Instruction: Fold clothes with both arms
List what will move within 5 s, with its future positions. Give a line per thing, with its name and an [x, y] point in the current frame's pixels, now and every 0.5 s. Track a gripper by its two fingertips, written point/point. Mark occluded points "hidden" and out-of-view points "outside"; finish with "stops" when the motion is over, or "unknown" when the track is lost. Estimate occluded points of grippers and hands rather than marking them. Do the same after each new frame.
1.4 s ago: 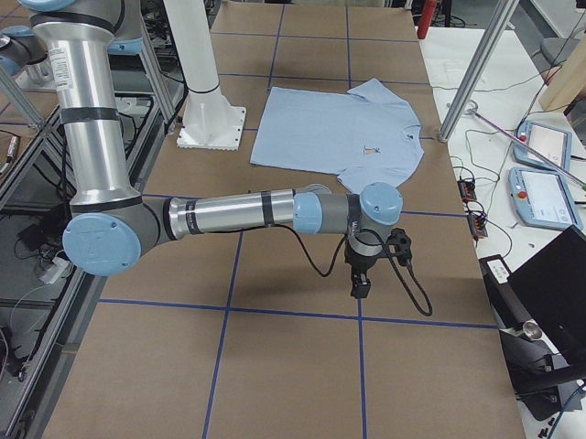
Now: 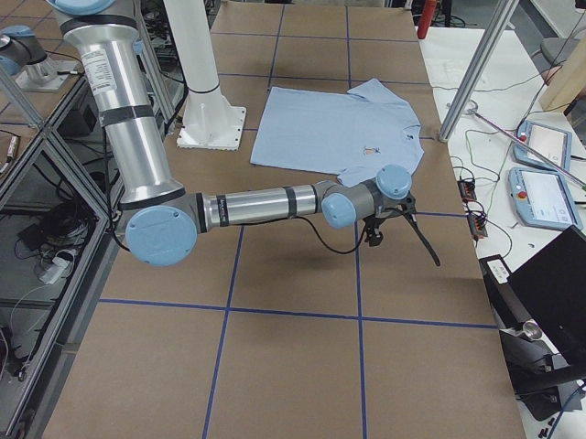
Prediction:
robot's left gripper: outside outside outside outside outside outside outside outside outside [347, 15]/[343, 20] [361, 47]/[361, 53]
robot's right gripper: [360, 214]/[367, 240] [376, 188]/[378, 211] [374, 189]/[373, 211] [372, 195]/[370, 215] [370, 199]/[369, 211] [370, 202]/[370, 203] [370, 171]/[370, 172] [374, 142]/[374, 142] [376, 132]/[375, 137] [370, 113]/[366, 130] [360, 113]/[355, 133]

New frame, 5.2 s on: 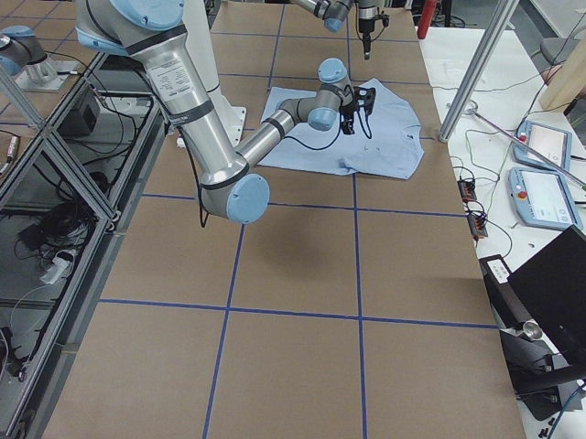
robot's left gripper: [365, 55]/[366, 61] [371, 70]/[371, 76] [372, 76]/[373, 81] [374, 79]/[374, 83] [376, 83]/[376, 84] [375, 94]/[375, 95] [371, 109]/[371, 109] [375, 112]/[375, 112] [367, 108]/[369, 111] [346, 94]/[347, 96] [332, 84]/[334, 84]
robot's right gripper: [357, 112]/[353, 133] [356, 114]/[351, 135] [355, 115]/[350, 136] [355, 115]/[350, 136] [355, 115]/[350, 136] [355, 114]/[350, 135] [355, 115]/[350, 136] [355, 116]/[350, 137] [344, 114]/[338, 134] [306, 117]/[297, 136] [267, 134]/[256, 150]

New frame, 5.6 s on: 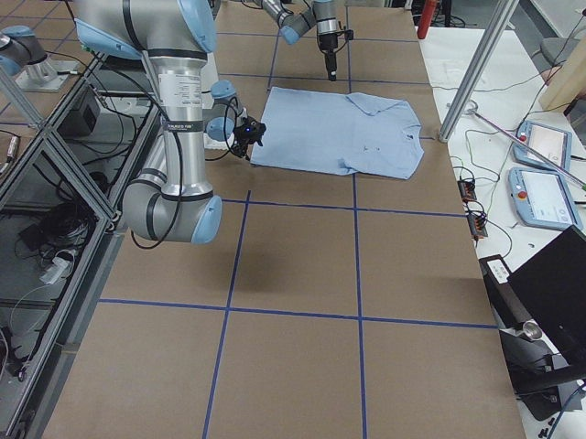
robot's left gripper: [331, 82]/[334, 83] [331, 82]/[333, 83] [331, 82]/[333, 83] [323, 82]/[327, 83] [299, 85]/[303, 90] [284, 87]/[288, 93] [276, 88]/[279, 95] [271, 89]/[273, 96] [268, 90]/[270, 96] [267, 92]/[268, 95] [264, 90]/[264, 90]
robot's right gripper: [261, 147]/[249, 160] [261, 152]/[250, 163] [258, 158]/[254, 162] [255, 156]/[254, 157] stops

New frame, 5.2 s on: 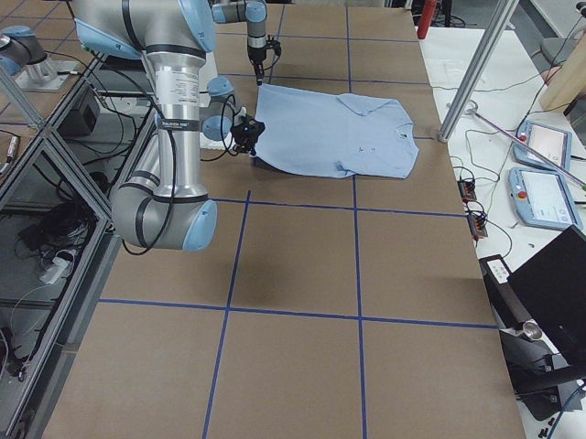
light blue t-shirt: [333, 134] [335, 134] [336, 134] [341, 134] [349, 134] [356, 133] [360, 133] stops
robot's left gripper: [259, 87]/[259, 87] [248, 83]/[248, 83] [266, 79]/[266, 79] [312, 75]/[312, 76] [342, 80]/[343, 80] [366, 83]/[367, 83] [375, 85]/[375, 86] stops
robot's right gripper: [254, 155]/[254, 155] [249, 151]/[249, 152] [270, 142]/[269, 143] [320, 147]/[319, 147] [356, 155]/[356, 155] [378, 166]/[378, 166] [383, 168]/[383, 168] [390, 162]/[390, 163] [392, 163]/[392, 164] [393, 161]/[391, 166] [386, 144]/[382, 162]

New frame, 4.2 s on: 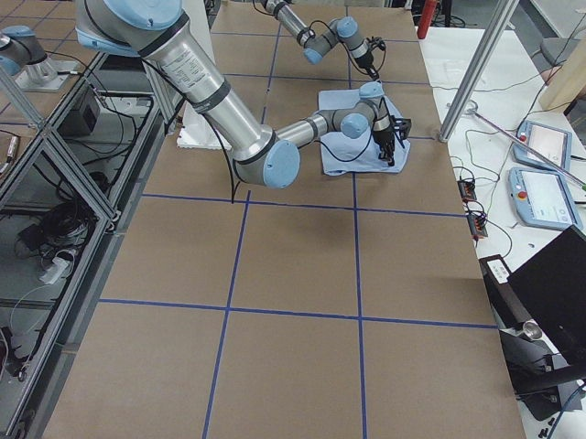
light blue t-shirt: [361, 133] [361, 133] [361, 133] [361, 133] [361, 133] [361, 133] [361, 133] [361, 133] [357, 135] [353, 138] [321, 147]
robot's left gripper: [378, 85]/[379, 85] [377, 82]/[381, 86] [372, 84]/[374, 87] [370, 84]/[373, 87] [369, 83]/[373, 86] [369, 83]/[373, 85] [369, 82]/[374, 85] [369, 82]/[374, 85] [370, 81]/[374, 84] [368, 80]/[373, 82] [353, 76]/[358, 75]
robot's right gripper: [392, 165]/[392, 165] [394, 154]/[391, 164] [370, 141]/[366, 160] [340, 155]/[334, 174] [337, 161]/[329, 177] [336, 162]/[330, 175] [334, 164]/[328, 176] [331, 166]/[326, 176] [328, 169]/[328, 170] [312, 167]/[312, 168] [262, 158]/[261, 158]

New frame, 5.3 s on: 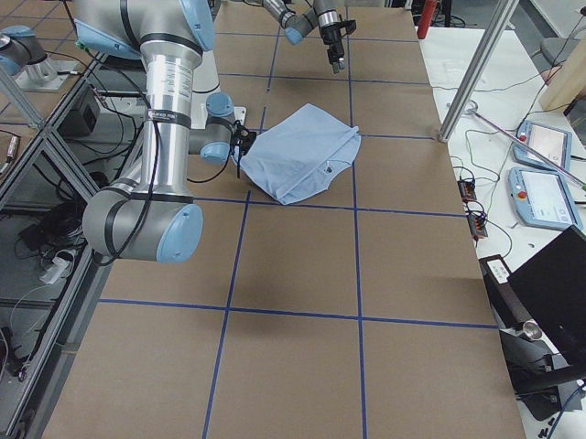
light blue t-shirt: [299, 154] [294, 154] [290, 155] [287, 155] [288, 155] [290, 154] [313, 142] [328, 138] [335, 136] stops
robot's left gripper: [336, 75]/[341, 71] [311, 83]/[318, 81] [293, 103]/[300, 106] [290, 109]/[296, 114] [294, 111]/[297, 114] [302, 110]/[302, 110] [338, 97]/[338, 97] [370, 105]/[370, 105] [380, 108]/[380, 108] [375, 103]/[378, 104] [362, 95]/[366, 96]
robot's right gripper: [232, 153]/[232, 154] [224, 154]/[219, 164] [255, 142]/[245, 161] [271, 135]/[263, 155] [274, 135]/[266, 155] [276, 135]/[268, 155] [280, 129]/[273, 149] [289, 117]/[282, 138] [290, 116]/[284, 137] [288, 123]/[284, 143] [286, 119]/[290, 133]

